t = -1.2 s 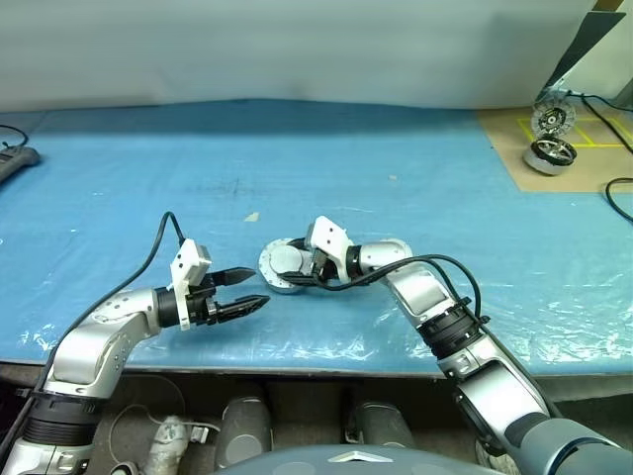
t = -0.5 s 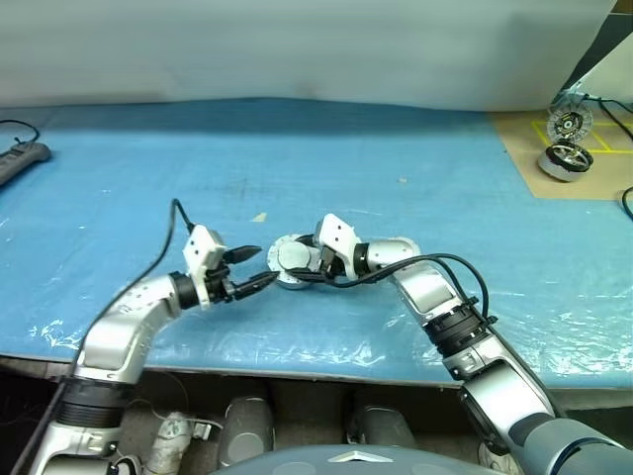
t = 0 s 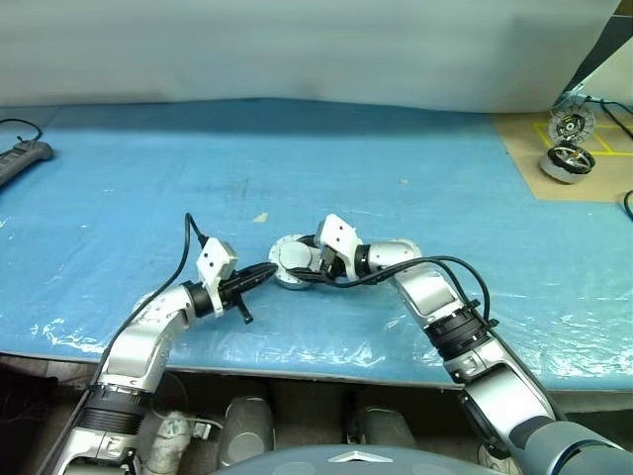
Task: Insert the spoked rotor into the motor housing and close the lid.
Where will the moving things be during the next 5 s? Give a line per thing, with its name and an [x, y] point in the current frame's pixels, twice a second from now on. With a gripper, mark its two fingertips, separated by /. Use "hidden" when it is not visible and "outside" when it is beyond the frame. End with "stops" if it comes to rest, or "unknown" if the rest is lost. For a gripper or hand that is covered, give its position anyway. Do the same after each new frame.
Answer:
round silver motor housing: [295, 261] [296, 262] [298, 262] [300, 260] [302, 257] [302, 255] [301, 254] [293, 253] [294, 243] [310, 213] [299, 197]
left gripper: [274, 264]/[278, 267] [282, 261]/[285, 264] [277, 263]/[281, 266] [283, 262]/[286, 265] [284, 257]/[287, 259] [282, 251]/[284, 254] [279, 247]/[281, 250] [276, 241]/[279, 245] [277, 214]/[278, 218] [239, 193]/[238, 201] [266, 199]/[267, 211]
right gripper: [288, 271]/[297, 239] [289, 271]/[298, 240] [290, 271]/[300, 240] [294, 260]/[312, 232] [298, 250]/[314, 233] [301, 251]/[310, 250] [305, 252]/[309, 261] [307, 250]/[311, 259] [312, 238]/[314, 249] [329, 210]/[329, 222] [321, 195]/[322, 209]

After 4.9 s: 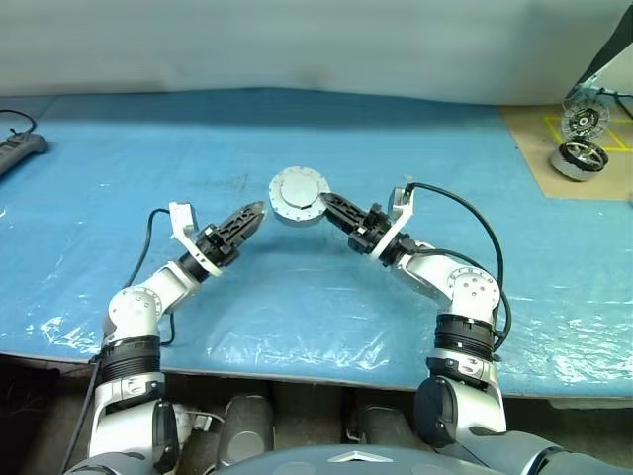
round silver motor housing: [299, 196] [300, 201] [305, 202] [296, 207] [293, 210] [285, 206] [274, 196] [264, 186] [247, 191] [245, 196] [244, 198]
left gripper: [263, 202]/[264, 212] [277, 188]/[278, 206] [285, 183]/[285, 204] [274, 183]/[275, 205] [285, 187]/[284, 209] [293, 185]/[289, 206] [283, 178]/[280, 198] [273, 170]/[271, 190] [242, 168]/[240, 186] [225, 165]/[222, 180] [213, 162]/[210, 177]
right gripper: [320, 194]/[321, 208] [321, 198]/[323, 212] [325, 199]/[327, 212] [317, 204]/[319, 217] [314, 206]/[316, 219] [315, 205]/[318, 217] [321, 199]/[324, 209] [326, 194]/[330, 201] [331, 206]/[334, 213] [323, 214]/[326, 221] [320, 216]/[324, 224]

